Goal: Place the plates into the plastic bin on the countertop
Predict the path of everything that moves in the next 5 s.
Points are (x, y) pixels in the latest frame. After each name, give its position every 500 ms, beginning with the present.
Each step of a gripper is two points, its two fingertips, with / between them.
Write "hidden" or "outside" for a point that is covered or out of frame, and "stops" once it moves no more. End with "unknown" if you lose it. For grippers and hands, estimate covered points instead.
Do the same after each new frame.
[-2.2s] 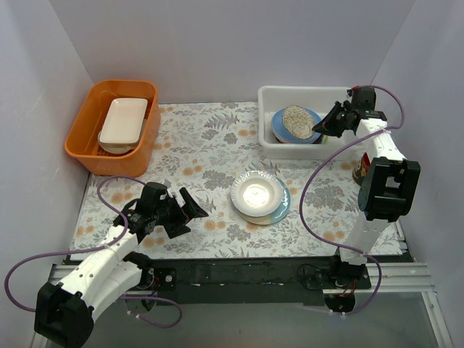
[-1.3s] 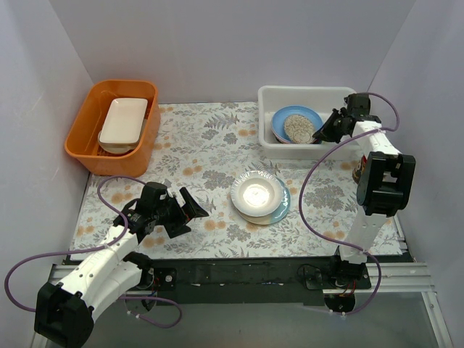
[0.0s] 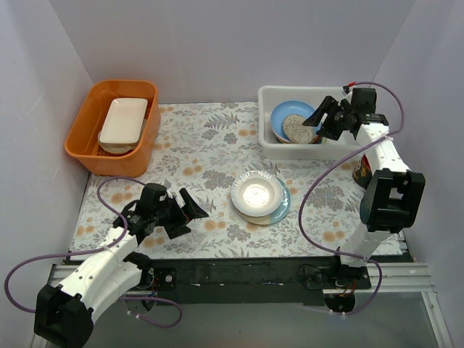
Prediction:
robot's left gripper: (190, 229)/(208, 215) (190, 229)/(207, 214) (190, 229)/(207, 215) (186, 218)/(205, 203) (188, 210)/(210, 197) (199, 216)/(225, 208) (197, 217)/(224, 208) (196, 217)/(222, 208) (196, 219)/(222, 209) (195, 223)/(221, 213) (197, 225)/(222, 215)
robot's right gripper: (303, 123)/(316, 132) (277, 140)/(290, 146) (272, 176)/(285, 181) (273, 197)/(285, 203) (272, 198)/(284, 204) (272, 199)/(281, 204) (271, 200)/(276, 204) (270, 199)/(270, 199) (271, 199)/(271, 199) (276, 202)/(276, 202) (279, 205)/(279, 205)

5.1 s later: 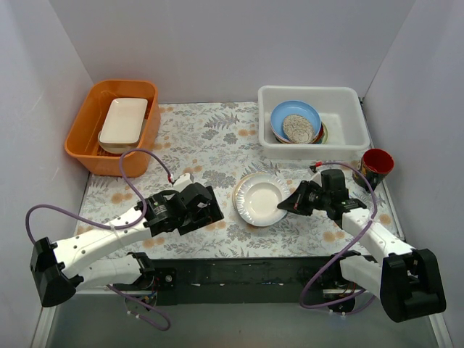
white fluted deep plate: (262, 199) (263, 196) (262, 177) (265, 159) (275, 150) (286, 140) (288, 137) (289, 131) (293, 125) (296, 122) (297, 124)
robot's right gripper: (279, 206)/(279, 206) (281, 201)/(281, 201) (278, 183)/(278, 183) (281, 166)/(281, 166) (291, 158)/(291, 158) (300, 148)/(300, 148) (302, 146)/(302, 146) (303, 140)/(303, 140) (308, 134)/(308, 134) stops

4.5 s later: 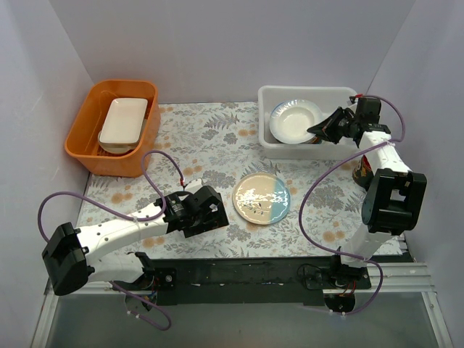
robot's left gripper: (200, 230)/(226, 222) (199, 231)/(225, 223) (198, 232)/(224, 224) (196, 233)/(222, 225) (197, 234)/(222, 226) (199, 233)/(225, 226) (200, 232)/(225, 224) (200, 231)/(226, 223) (202, 230)/(227, 221) (209, 229)/(234, 220) (214, 221)/(238, 212)
robot's right gripper: (310, 131)/(310, 131) (311, 133)/(311, 133) (311, 132)/(311, 132) (311, 127)/(311, 127) (310, 130)/(310, 130) (304, 126)/(310, 135) (303, 123)/(316, 137) (315, 124)/(328, 139) (315, 122)/(328, 136) (301, 147)/(315, 157) (297, 174)/(311, 182)

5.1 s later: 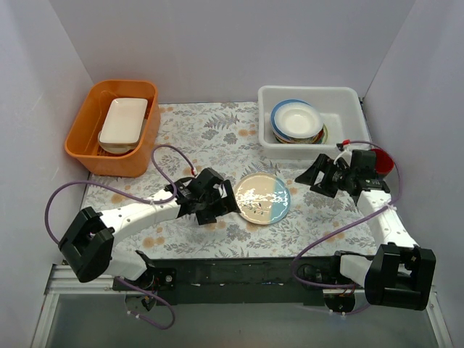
robot's left gripper: (216, 220)/(239, 210) (218, 212)/(240, 202) (221, 213)/(241, 204) (225, 208)/(244, 199) (229, 201)/(247, 192) (232, 196)/(250, 187) (235, 196)/(253, 187) (235, 197)/(253, 188) (231, 203)/(250, 195) (219, 212)/(240, 203) (210, 207)/(232, 198)
robot's right gripper: (296, 179)/(310, 187) (292, 195)/(304, 203) (290, 198)/(300, 205) (281, 197)/(289, 202) (278, 198)/(284, 202) (275, 203)/(280, 207) (276, 204)/(277, 205) (277, 205)/(278, 206) stops

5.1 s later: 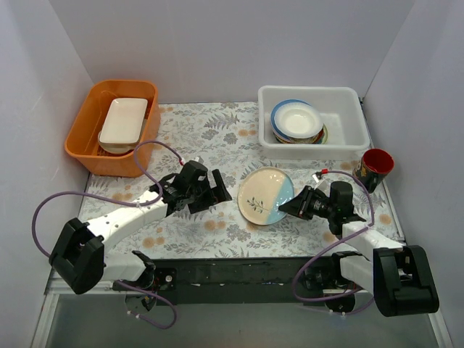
cream and blue plate with leaf sprig: (266, 196) (267, 187) (268, 178) (269, 157) (273, 135) (285, 125) (291, 117) (294, 108) (295, 106) (295, 107) (292, 117)
robot's left gripper: (208, 206)/(230, 197) (201, 203)/(223, 194) (197, 208)/(220, 199) (199, 212)/(221, 202) (199, 214)/(220, 204) (202, 216)/(223, 205) (203, 216)/(224, 205) (203, 216)/(224, 206) (203, 218)/(224, 208) stops
robot's right gripper: (279, 206)/(281, 207) (281, 200)/(283, 200) (281, 189)/(282, 190) (282, 170)/(283, 172) (286, 147)/(287, 149) (297, 135)/(298, 137) (302, 126)/(303, 128) (305, 119)/(306, 121) (305, 116)/(306, 118) (305, 119)/(305, 121) (303, 125)/(306, 132)

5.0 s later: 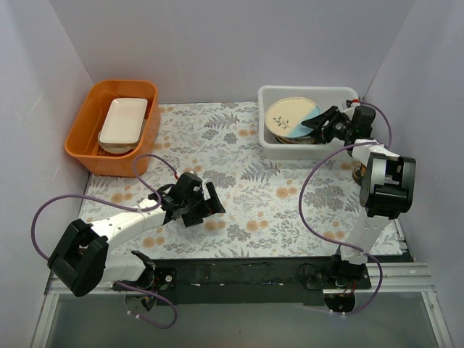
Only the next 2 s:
robot's left gripper: (203, 220)/(224, 210) (202, 220)/(224, 211) (204, 216)/(226, 207) (205, 199)/(228, 191) (201, 188)/(224, 180)
robot's right gripper: (303, 123)/(306, 132) (324, 118)/(334, 133) (328, 119)/(341, 133) (310, 148)/(329, 156) (299, 185)/(321, 190)

